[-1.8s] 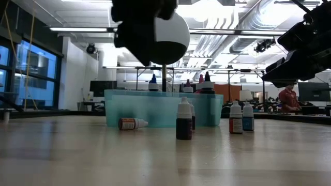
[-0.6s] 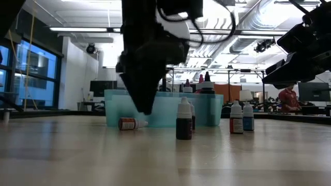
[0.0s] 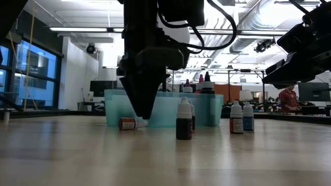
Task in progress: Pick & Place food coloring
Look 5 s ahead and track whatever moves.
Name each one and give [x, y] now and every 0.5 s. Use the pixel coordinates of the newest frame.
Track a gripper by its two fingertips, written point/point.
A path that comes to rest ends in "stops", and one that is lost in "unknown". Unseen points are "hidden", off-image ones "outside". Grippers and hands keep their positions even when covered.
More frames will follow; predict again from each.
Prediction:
red-orange food coloring bottle: [132, 124] [131, 124] [130, 124] [131, 123] [145, 107] [171, 77] [184, 39] [197, 20] hidden hidden hidden
robot's left gripper: [141, 116]/[146, 119] [135, 128]/[139, 133] [137, 131]/[141, 134] [137, 130]/[139, 131] [152, 112]/[154, 112] [183, 80]/[185, 80] [195, 36]/[196, 35] [204, 16]/[205, 14] outside outside [178, 1]/outside

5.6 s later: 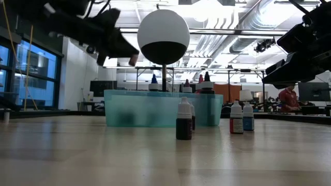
red-orange food coloring bottle: [134, 58] [127, 75] [122, 90] hidden hidden hidden hidden hidden hidden hidden hidden
robot's left gripper: [138, 53]/[139, 52] [127, 76]/[128, 75] [126, 87]/[127, 86] [126, 91]/[126, 90] [124, 94]/[124, 93] [123, 96]/[124, 94] [127, 89]/[129, 87] [146, 56]/[145, 51] [147, 34]/[143, 28] [137, 27]/[134, 19] [177, 62]/[175, 58]

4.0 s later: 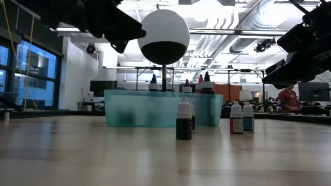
robot's left gripper: [147, 34]/[143, 28] [137, 27]/[134, 19] [177, 62]/[175, 58] [180, 86]/[179, 83] [178, 105]/[178, 107] [184, 109]/[187, 110] [185, 112]/[186, 112] [185, 112]/[185, 112] [187, 110]/[188, 110] [188, 109]/[189, 109] [189, 119]/[192, 120]

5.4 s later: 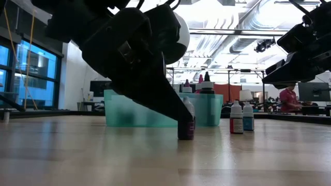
dark purple food coloring bottle: [186, 119] [187, 74] [168, 54] [157, 65] [167, 84] [178, 92] [178, 101] [177, 109] stops
robot's left gripper: [189, 121]/[190, 121] [198, 93]/[200, 92] [163, 39]/[165, 38] [155, 66]/[157, 65] [170, 84]/[171, 84] [178, 88]/[180, 88] [178, 99]/[180, 99] [177, 106]/[180, 106] stops

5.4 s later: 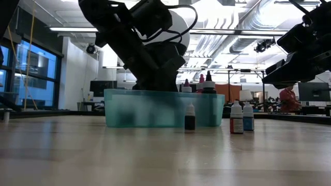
robot's left gripper: [175, 107]/[182, 107] [178, 105]/[185, 104] [183, 101]/[190, 99] [188, 84]/[195, 82] [187, 57]/[194, 53] outside outside outside outside [95, 17]/[95, 17] [85, 26]/[85, 26]

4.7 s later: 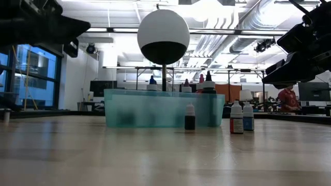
robot's left gripper: [90, 24]/[90, 24] [81, 49]/[81, 49] [81, 58]/[81, 58] [83, 62]/[83, 62] stops
robot's right gripper: [263, 81]/[263, 81] [263, 81]/[263, 81] [263, 81]/[263, 81] [263, 81]/[263, 81] [261, 81]/[261, 81] [269, 65]/[269, 65] [257, 42]/[255, 43] [265, 64]/[256, 72] [260, 87]/[247, 94] [255, 111]/[243, 112] [250, 111]/[242, 112]

